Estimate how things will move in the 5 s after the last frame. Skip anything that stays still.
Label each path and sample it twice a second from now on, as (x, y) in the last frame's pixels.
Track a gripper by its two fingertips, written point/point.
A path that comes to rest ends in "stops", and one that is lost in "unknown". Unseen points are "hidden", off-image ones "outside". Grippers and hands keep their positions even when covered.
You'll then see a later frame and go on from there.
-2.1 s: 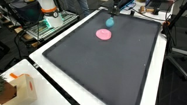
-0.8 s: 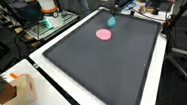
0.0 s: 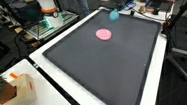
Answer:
blue spoon with black handle: (115, 14) (111, 10) (108, 10) (106, 13) (104, 15) (102, 18) (99, 22) (98, 26) (99, 29) (99, 30) (99, 30)
gripper: (118, 3)/(119, 5) outside outside outside (106, 7)/(110, 4) (99, 16)/(103, 10) (96, 22)/(100, 15) (94, 28)/(97, 22) (94, 31)/(97, 25) (94, 33)/(97, 26) (95, 33)/(98, 27)

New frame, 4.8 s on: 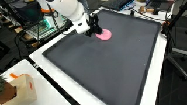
blue spoon with black handle: (99, 30) (99, 31) (99, 31) (99, 31) (99, 31) (100, 28) (101, 24) (102, 19) (101, 16) (99, 14) (101, 14)
gripper: (94, 33)/(97, 27) (95, 34)/(98, 28) (94, 34)/(98, 28) (95, 34)/(98, 28) (95, 34)/(98, 28) (96, 32)/(99, 26) (98, 27)/(101, 20) (99, 16)/(103, 10) (99, 8)/(104, 5) (98, 4)/(103, 3) (101, 4)/(105, 3)

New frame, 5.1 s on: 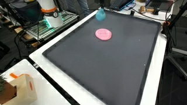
blue spoon with black handle: (101, 14) (105, 17) (108, 20) (110, 22) (109, 22) (107, 22) (106, 22) (106, 21) (109, 19) (109, 20) (107, 21)
gripper: (102, 4)/(105, 3) (108, 7)/(109, 8) (112, 10)/(112, 12) (114, 11)/(113, 14) (112, 12)/(111, 15) (111, 12)/(110, 16) (112, 12)/(111, 16) (111, 11)/(110, 13) (113, 10)/(114, 10) (111, 14)/(113, 11) (106, 19)/(109, 13)

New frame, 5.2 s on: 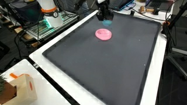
blue spoon with black handle: (107, 21) (104, 23) (103, 25) (103, 26) (103, 27) (103, 28) (104, 29) (104, 28) (105, 24) (103, 17) (101, 11)
gripper: (105, 20)/(107, 14) (100, 24)/(103, 17) (99, 27)/(101, 20) (98, 29)/(100, 22) (97, 30)/(99, 23) (97, 31)/(99, 23) (98, 31)/(100, 23) (98, 32)/(100, 24) (99, 27)/(101, 19) (99, 18)/(102, 10) (98, 7)/(102, 1)

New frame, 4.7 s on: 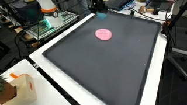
blue spoon with black handle: (101, 14) (100, 8) (100, 6) (100, 5) (102, 8) (103, 12) (103, 18) (101, 23) (102, 25) (102, 27) (103, 28)
gripper: (98, 13)/(102, 6) (99, 2)/outside outside outside outside (103, 8)/(104, 2) (101, 18)/(101, 12) (99, 25)/(100, 18) (100, 27)/(100, 21) (100, 29)/(101, 22) (100, 31)/(101, 24)

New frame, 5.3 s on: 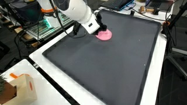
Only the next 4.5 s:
blue spoon with black handle: (103, 28) (103, 29) (103, 29) (103, 29) (104, 29) (104, 28) (103, 27) (104, 20) (103, 16) (102, 16)
gripper: (100, 31)/(101, 25) (100, 31)/(101, 25) (100, 32)/(101, 25) (99, 32)/(101, 26) (101, 31)/(103, 25) (101, 31)/(102, 25) (100, 29)/(102, 22) (102, 19)/(104, 13) (102, 11)/(104, 6) (103, 9)/(104, 6)

